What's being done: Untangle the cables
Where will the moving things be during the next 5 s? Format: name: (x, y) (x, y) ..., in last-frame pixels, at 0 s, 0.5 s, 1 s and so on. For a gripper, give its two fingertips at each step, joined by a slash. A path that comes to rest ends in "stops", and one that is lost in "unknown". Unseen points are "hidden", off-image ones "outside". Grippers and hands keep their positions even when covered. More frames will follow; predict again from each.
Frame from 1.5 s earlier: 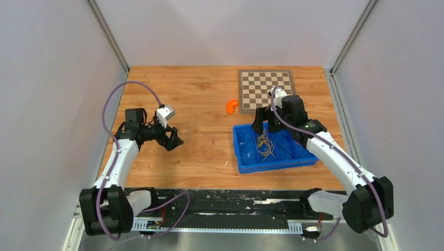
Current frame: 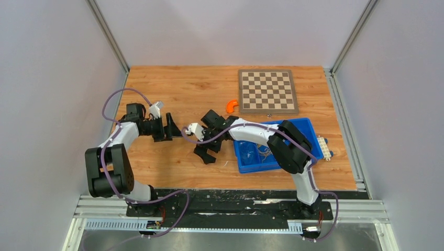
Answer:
thin red cable: hidden hidden hidden (283, 67) hidden hidden hidden hidden (302, 141) stops
robot's left gripper: (172, 138)/(183, 135) (166, 137)/(177, 131) stops
robot's right gripper: (206, 163)/(210, 147) (210, 157)/(210, 157) (223, 101)/(223, 101) (279, 73)/(279, 72) (307, 88)/(307, 88) (323, 89)/(324, 89) (324, 88)/(324, 87) (318, 98)/(319, 97) (302, 132)/(302, 131) (298, 141)/(299, 141) (296, 138)/(302, 136)

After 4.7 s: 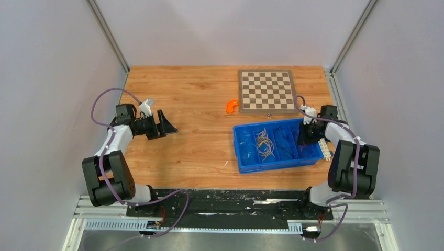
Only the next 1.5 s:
robot's left gripper: (166, 134)/(177, 130) (166, 135)/(177, 131) (152, 109)/(167, 109) (161, 122)/(179, 129)
robot's right gripper: (297, 143)/(298, 142) (299, 129)/(306, 127) (297, 104)/(316, 96) (269, 122)/(285, 115)

